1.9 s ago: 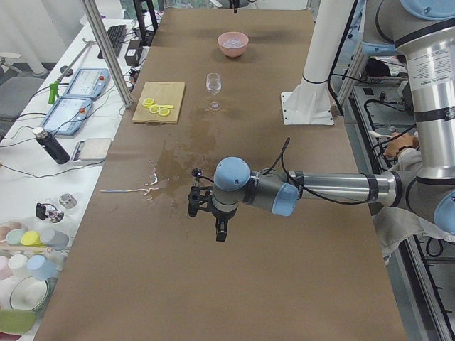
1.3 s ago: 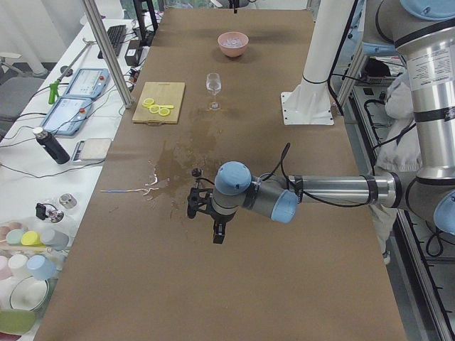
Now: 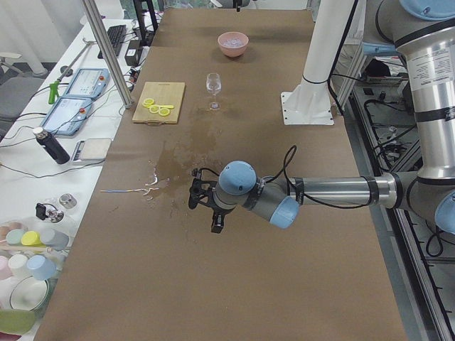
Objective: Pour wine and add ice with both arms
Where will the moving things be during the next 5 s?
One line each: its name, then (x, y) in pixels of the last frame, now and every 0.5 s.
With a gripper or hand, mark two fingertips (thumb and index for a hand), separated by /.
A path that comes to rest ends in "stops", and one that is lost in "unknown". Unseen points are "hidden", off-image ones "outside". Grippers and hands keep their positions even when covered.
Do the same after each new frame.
hand on the left: outside outside outside outside outside outside (107, 14)/(105, 17) (74, 34)/(73, 40) (63, 47)/(62, 55) (66, 56)/(67, 63) (70, 64)/(71, 70)
hand on the right: outside outside outside outside outside outside outside (101, 16)/(104, 18) (98, 18)/(102, 20) (93, 22)/(98, 24) (88, 26)/(94, 27)
robot's left gripper: (214, 226)/(218, 201) (208, 221)/(215, 197) (198, 208)/(205, 186) (190, 202)/(199, 182) (195, 193)/(203, 174) (199, 187)/(207, 169) (202, 189)/(209, 172) (201, 190)/(206, 173) (199, 188)/(203, 172) (196, 190)/(200, 174) (194, 190)/(198, 174)

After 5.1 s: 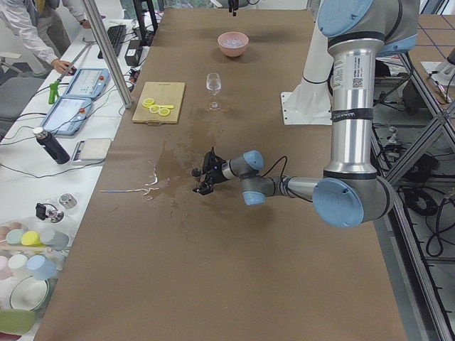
steel jigger: (198, 179) (196, 175) (195, 171) (194, 161) (193, 148) (191, 140) (190, 126) (191, 112) (197, 100) (201, 90) (205, 86)
hand on the right: (87, 27)/(92, 28) (87, 27)/(92, 28) (87, 27)/(92, 28) (95, 26)/(101, 27) (106, 25)/(112, 25) stops
robot's left gripper: (194, 191)/(197, 175) (193, 188)/(196, 176) (193, 179)/(194, 175) (193, 161)/(195, 157) (192, 154)/(194, 150) (190, 147)/(192, 143) (187, 135)/(189, 132) (188, 119)/(190, 115) (190, 105)/(193, 102) (199, 93)/(201, 91) (205, 90)/(207, 89)

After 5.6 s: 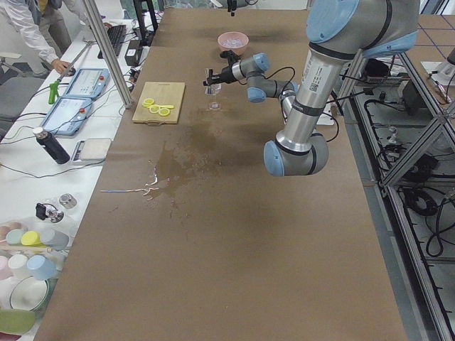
steel jigger: (209, 81) (209, 80) (209, 80) (208, 79) (207, 78) (206, 77) (206, 76) (205, 75) (200, 79) (194, 83) (184, 103)
robot's left gripper: (203, 85)/(206, 85) (202, 85)/(205, 86) (203, 83)/(205, 85) (202, 81)/(204, 83) (200, 82)/(202, 84) (198, 77)/(200, 81) (198, 77)/(200, 80) (199, 75)/(201, 78) (196, 73)/(199, 75) (189, 83)/(191, 83) (180, 102)/(182, 100)
robot's right gripper: (231, 16)/(228, 12) (231, 16)/(228, 12) (231, 16)/(228, 12) (231, 16)/(228, 12) (231, 16)/(227, 12) (231, 16)/(227, 12) (231, 16)/(227, 12) (230, 16)/(227, 12) (227, 15)/(224, 11) (221, 14)/(219, 9) (221, 17)/(219, 13)

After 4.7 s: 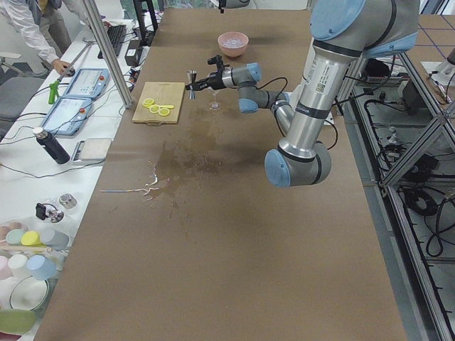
steel jigger: (192, 85) (179, 116) (166, 148) (155, 176) (155, 189) (157, 193) (159, 195) (161, 197) (164, 199) stops
hand on the left: (71, 67)/(72, 73) (71, 67)/(72, 73) (71, 67)/(72, 73) (57, 51)/(57, 58) (66, 21)/(66, 27) (76, 7)/(77, 12) (78, 16)/(79, 21) (75, 38)/(75, 43) (71, 60)/(71, 66) (70, 66)/(70, 72) (70, 66)/(70, 72)
hand on the right: (105, 26)/(111, 26) (105, 26)/(111, 26) (105, 26)/(111, 26) (108, 21)/(115, 21) outside outside outside outside (87, 25)/(93, 26) stops
robot's left gripper: (186, 89)/(187, 88) (174, 114)/(176, 112) (164, 155)/(165, 151) (153, 184)/(155, 180) (156, 199)/(157, 195) (155, 200)/(156, 196) (157, 202)/(158, 196) (159, 205)/(162, 189) (169, 205)/(173, 186) (169, 211)/(172, 191) (177, 216)/(183, 196)
robot's right gripper: (220, 14)/(218, 10) (222, 21)/(221, 17) (225, 26)/(223, 21) (227, 26)/(225, 21) (227, 26)/(225, 22) (227, 26)/(225, 22) (227, 26)/(225, 21) (228, 25)/(226, 21) (228, 25)/(227, 21) (228, 25)/(227, 21) (231, 30)/(229, 25)

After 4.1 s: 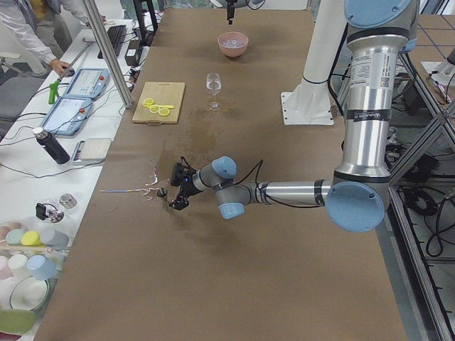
clear ice cube: (235, 44) (235, 44) (235, 44) (235, 44) (235, 44) (235, 44) (231, 42) (227, 39) (223, 46) (220, 60) (217, 70)
hand on the left: (70, 66)/(70, 72) (70, 66)/(70, 72) (70, 66)/(70, 72) (70, 64)/(69, 72) (70, 54)/(68, 62) (73, 25)/(71, 31) outside outside outside outside outside
robot's left gripper: (170, 205)/(174, 187) (170, 214)/(174, 193) (183, 218)/(189, 197) (189, 218)/(195, 197) stops
robot's right gripper: (229, 25)/(227, 21) (228, 26)/(227, 21) (233, 33)/(231, 27) (234, 40)/(232, 34) (235, 43)/(232, 37) (234, 45)/(231, 40) (233, 44)/(232, 42) (230, 39)/(229, 37) (221, 44)/(221, 42) (220, 63)/(220, 61) (215, 73)/(215, 71)

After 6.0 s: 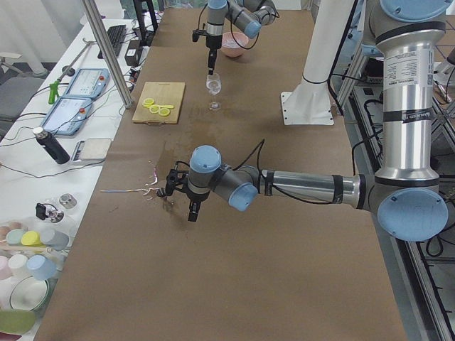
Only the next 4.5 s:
clear ice cube: (211, 75) (212, 80) (214, 86) stops
hand on the left: outside outside (360, 39)/(356, 44) outside outside outside (361, 114)/(357, 119) (381, 156)/(376, 160) (408, 216)/(402, 217) (424, 250)/(417, 249)
hand on the right: outside outside outside outside outside outside (438, 175)/(442, 183) (439, 197)/(441, 205) (440, 228)/(438, 236) (441, 245)/(437, 253)
robot's left gripper: (192, 218)/(196, 196) (191, 220)/(196, 199) (194, 230)/(201, 209) (201, 234)/(210, 212) (199, 240)/(205, 217) (193, 253)/(200, 229) (195, 255)/(202, 230) (204, 244)/(209, 219) (209, 243)/(214, 218) (206, 239)/(211, 214)
robot's right gripper: (209, 76)/(211, 72) (209, 54)/(209, 48) (209, 26)/(207, 20) (217, 8)/(214, 3) (221, 7)/(218, 1) (220, 8)/(217, 2) (220, 11)/(217, 5) (220, 12)/(218, 6) (222, 13)/(220, 8) (222, 14)/(221, 8)

